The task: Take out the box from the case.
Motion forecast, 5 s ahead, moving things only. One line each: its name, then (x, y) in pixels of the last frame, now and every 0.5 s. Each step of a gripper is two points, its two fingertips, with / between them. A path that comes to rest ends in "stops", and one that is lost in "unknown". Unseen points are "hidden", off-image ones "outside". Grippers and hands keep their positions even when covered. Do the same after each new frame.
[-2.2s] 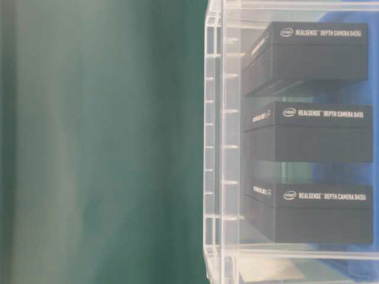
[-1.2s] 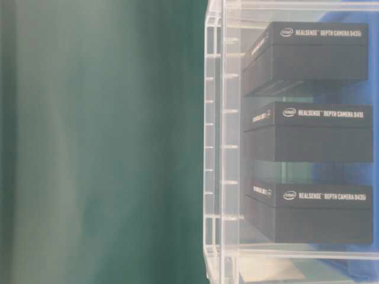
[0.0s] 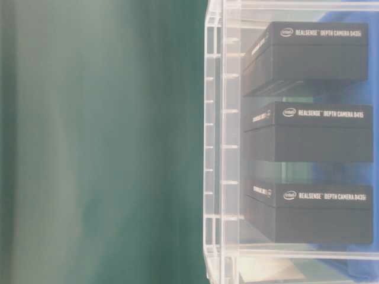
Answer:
right gripper: outside (159, 0)/(152, 10) (157, 42)/(147, 84) (160, 86)/(149, 142) (166, 109)/(154, 166) (170, 114)/(158, 171) (171, 115)/(160, 172) (175, 116)/(164, 173) (183, 116)/(173, 173) (188, 114)/(179, 173) (206, 108)/(200, 168)

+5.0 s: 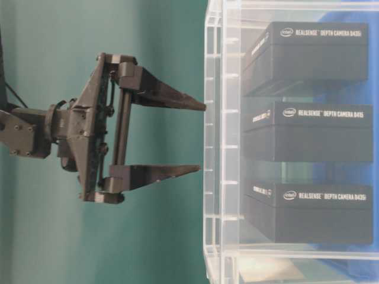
black RealSense D415 box: (310, 131) (310, 131) (310, 131) (310, 131) (310, 131) (285, 129) (226, 130) (146, 127) (109, 124) (102, 123) (102, 123)
right gripper: (206, 108)/(200, 168) (248, 105)/(244, 168) (268, 103)/(265, 166) (285, 103)/(282, 164) (287, 106)/(285, 160) (264, 102)/(261, 156) (205, 102)/(201, 157) (135, 99)/(128, 156) (103, 95)/(95, 154) (95, 93)/(89, 153) (95, 93)/(90, 153)

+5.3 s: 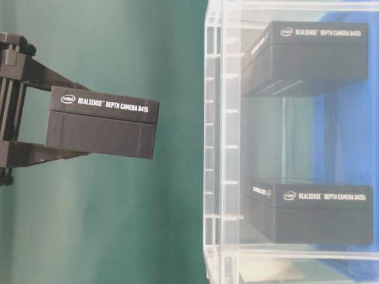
black RealSense D415 box: (102, 122) (102, 122) (79, 121) (59, 100) (63, 66) (109, 65) (241, 54) (293, 72) (345, 90) (349, 93) (357, 104)
right gripper: (95, 93)/(91, 153) (90, 91)/(90, 154) (64, 81)/(71, 162) (9, 35)/(24, 159) (8, 0)/(16, 142) (59, 0)/(61, 139) (195, 4)/(189, 117) (286, 24)/(283, 128) (377, 44)/(377, 139) (378, 44)/(378, 144) (378, 35)/(378, 152)

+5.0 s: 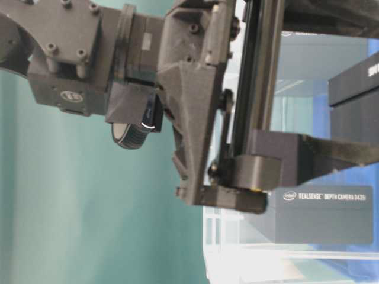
right gripper: (378, 34)/(378, 153) (239, 50)/(225, 156) (183, 37)/(165, 139) (156, 20)/(137, 122) outside outside outside outside outside outside outside

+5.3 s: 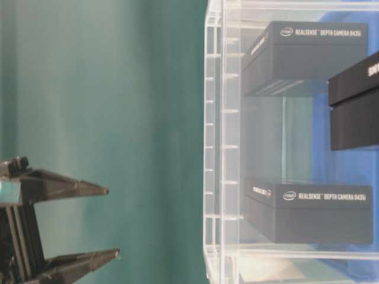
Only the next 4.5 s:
left gripper: (108, 191)/(119, 252) (114, 169)/(124, 230) (116, 168)/(125, 229) (117, 167)/(126, 228) (125, 172)/(133, 233) (160, 177)/(166, 240) (209, 178)/(214, 241) (239, 176)/(242, 239) (257, 177)/(258, 239) (274, 178)/(275, 238)

